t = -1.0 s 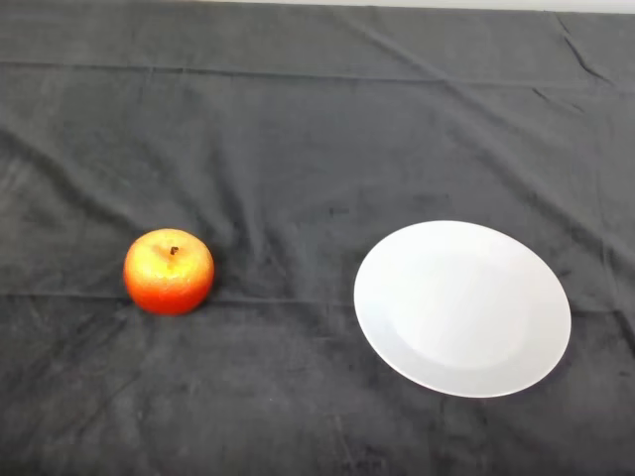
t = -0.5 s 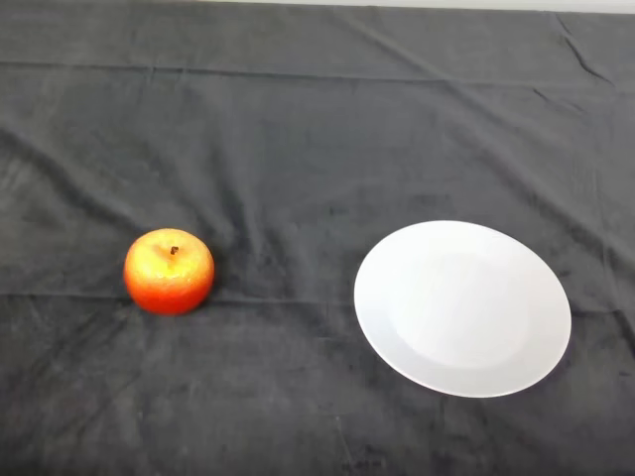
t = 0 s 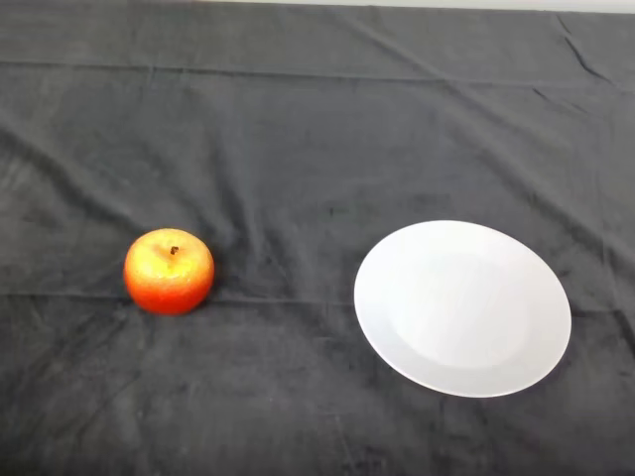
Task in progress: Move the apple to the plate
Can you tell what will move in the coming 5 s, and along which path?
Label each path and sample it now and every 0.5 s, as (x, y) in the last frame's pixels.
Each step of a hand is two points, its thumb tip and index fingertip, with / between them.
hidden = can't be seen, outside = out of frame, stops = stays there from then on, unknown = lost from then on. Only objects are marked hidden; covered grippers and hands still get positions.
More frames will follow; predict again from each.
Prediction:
red and yellow apple: (169, 272) (169, 272) (169, 272) (169, 272) (172, 273) (190, 282) (198, 283) (235, 262) (317, 261) (400, 307) (446, 317)
black robot hand: outside outside (81, 296)/(0, 178) (140, 314)/(3, 193) (206, 330)/(95, 179) (231, 327)/(210, 228) (237, 327)/(221, 231) (275, 312)/(260, 210) (347, 318)/(350, 206) (414, 368)/(446, 257) (447, 378)/(501, 277)

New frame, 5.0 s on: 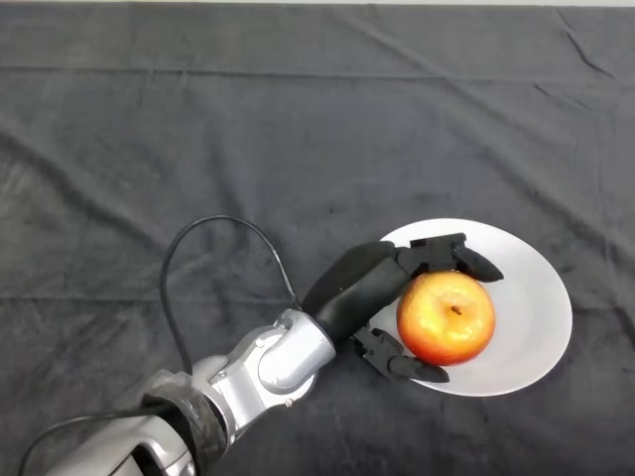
red and yellow apple: (446, 317) (453, 291) (510, 293) (518, 292) (471, 273) (475, 248) (498, 277) (474, 250) (494, 272) (475, 259) (493, 262)
black robot hand: (447, 378)/(501, 277) (447, 365)/(499, 214) (443, 362)/(485, 195) (363, 355)/(399, 163) (254, 325)/(232, 122) (154, 284)/(33, 104) (63, 258)/(0, 109) outside outside outside outside

